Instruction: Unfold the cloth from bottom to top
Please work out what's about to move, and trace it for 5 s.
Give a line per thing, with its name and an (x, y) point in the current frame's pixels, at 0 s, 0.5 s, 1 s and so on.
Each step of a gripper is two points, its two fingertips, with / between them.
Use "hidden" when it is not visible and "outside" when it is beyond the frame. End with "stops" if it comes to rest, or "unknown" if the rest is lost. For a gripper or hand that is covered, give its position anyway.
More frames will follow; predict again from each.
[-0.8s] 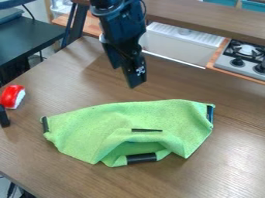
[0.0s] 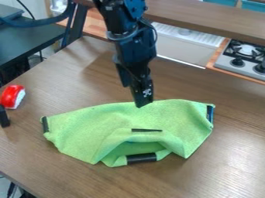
green cloth with black taped corners: (129, 130) (129, 130) (129, 130) (129, 130) (129, 130) (129, 130) (129, 131) (129, 131) (129, 130) (129, 126) (128, 121)
black robot gripper: (145, 105)/(128, 86) (146, 118)/(132, 99) (147, 128)/(136, 109) (148, 134)/(138, 115) (148, 136)/(139, 120) (146, 137)/(140, 126) (144, 138)/(141, 131) (144, 137)/(142, 132) (142, 124)/(140, 120) (138, 101)/(135, 99) (132, 87)/(128, 87)

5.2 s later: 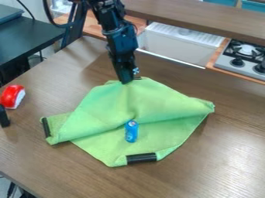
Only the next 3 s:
green cloth with black taped corners: (128, 119) (127, 111) (125, 108) stops
black robot gripper: (129, 81)/(125, 82) (116, 67)/(112, 68) (109, 58)/(106, 59) (117, 55)/(112, 56) (122, 56)/(115, 56) (124, 57)/(115, 50) (125, 58)/(113, 45)

